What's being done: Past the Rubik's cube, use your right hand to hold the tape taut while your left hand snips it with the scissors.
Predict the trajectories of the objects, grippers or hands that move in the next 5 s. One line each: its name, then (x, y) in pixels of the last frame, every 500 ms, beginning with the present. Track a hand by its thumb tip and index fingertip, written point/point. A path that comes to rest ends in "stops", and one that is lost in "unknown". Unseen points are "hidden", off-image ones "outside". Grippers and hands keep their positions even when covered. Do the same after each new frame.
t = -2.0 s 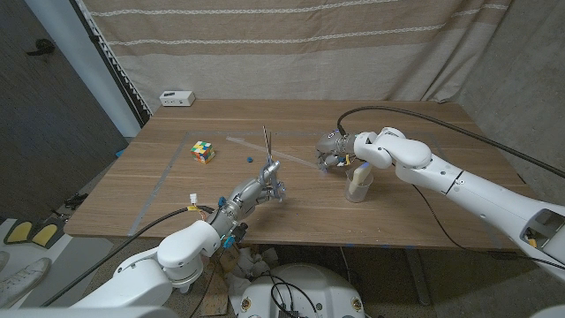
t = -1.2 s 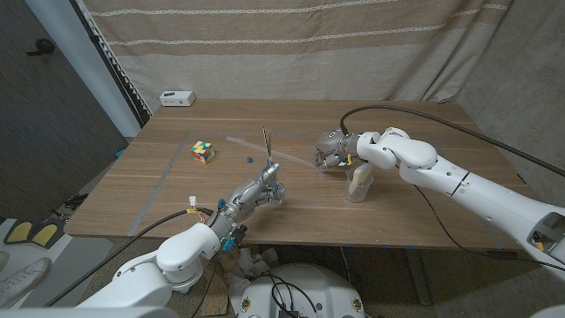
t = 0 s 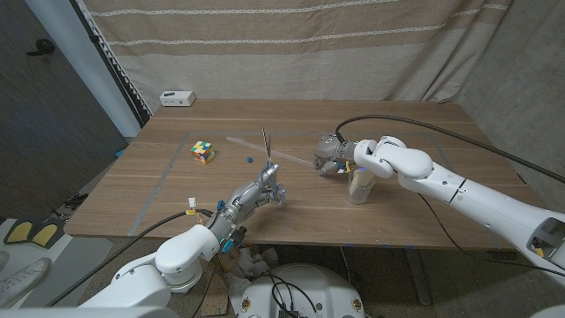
right robot hand: (320, 173)/(315, 167) (322, 171)/(318, 168) (323, 170)/(319, 168) (319, 166)/(314, 163) (317, 157)/(312, 155) (316, 157)/(311, 154) (315, 159)/(309, 154) (313, 161)/(307, 155) (308, 162)/(306, 155) (304, 162)/(305, 155) (302, 164)/(304, 156)

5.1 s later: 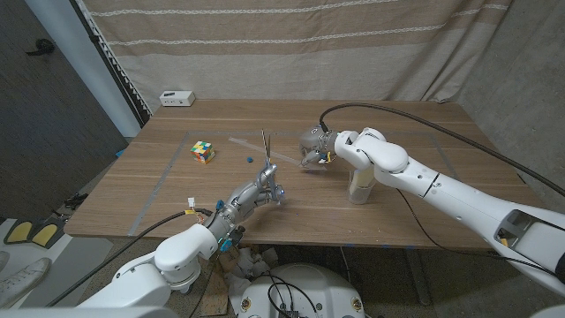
right robot hand: (302, 164)/(304, 156) (301, 166)/(303, 157) (301, 167)/(304, 158) (303, 166)/(305, 159) (305, 167)/(305, 161) (306, 167)/(305, 161) (306, 166)/(303, 161) (306, 167)/(301, 162) (304, 164)/(299, 160) (303, 157)/(300, 152) (304, 153)/(301, 148)

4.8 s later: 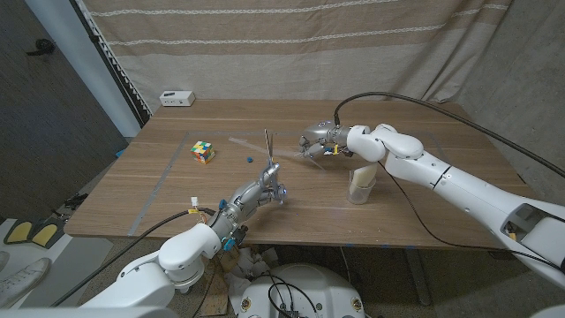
scissors: (271, 163) (272, 163) (271, 164) (271, 164) (272, 166) (276, 165) (282, 164) (286, 164) (290, 163) (293, 161) (295, 161)
translucent tape strip: (280, 153) (282, 148) (282, 145) (282, 140) (284, 141) (286, 140) (286, 140) (286, 138) (287, 140) stops
left robot hand: (277, 165)/(282, 186) (279, 164)/(282, 186) (278, 166)/(281, 187) (277, 167)/(281, 188) (275, 167)/(282, 189) (276, 165)/(287, 189) (282, 163)/(290, 188) (287, 163)/(294, 188) (290, 160)/(296, 186) (293, 158)/(299, 185) (292, 158)/(301, 184)
right robot hand: (304, 155)/(301, 149) (304, 150)/(301, 146) (303, 143)/(300, 139) (302, 138)/(298, 134) stops

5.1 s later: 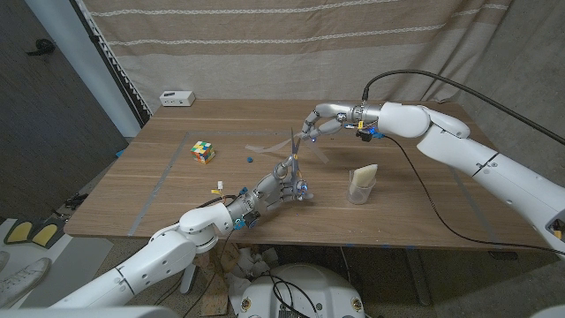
right robot hand: (305, 137)/(301, 134) (304, 139)/(300, 136) (305, 140)/(301, 137) (305, 141)/(302, 138) (305, 142)/(301, 140) (305, 143)/(301, 141) (306, 144)/(303, 142) (310, 146)/(306, 143) stops

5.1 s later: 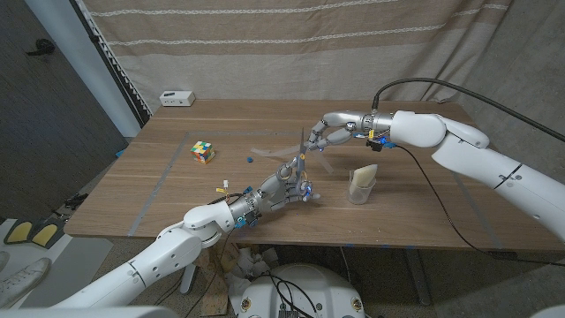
scissors: (301, 162) (303, 161) (303, 161) (301, 159) (297, 159) (293, 158) (292, 157) (291, 156) (289, 154) (283, 154) (276, 153)
translucent tape strip: (296, 150) (299, 151) (299, 151) (303, 149) (314, 148) (325, 147) (326, 147) (327, 147) (325, 147) (323, 147) (320, 145)
left robot hand: (298, 159)/(306, 185) (301, 161)/(306, 185) (302, 162)/(305, 185) (301, 162)/(305, 184) (298, 161)/(303, 183) (294, 161)/(301, 182) (291, 160)/(299, 181) (288, 161)/(297, 181) (285, 163)/(294, 182) (279, 163)/(290, 183) (271, 160)/(284, 182)
right robot hand: (312, 147)/(308, 144) (312, 147)/(308, 144) (312, 147)/(308, 144) (314, 145)/(311, 142) (318, 142)/(315, 140) (322, 140)/(319, 137) (322, 139)/(319, 136) (321, 138)/(318, 135) (320, 139)/(316, 136) (317, 139)/(314, 136) (315, 137)/(311, 134)

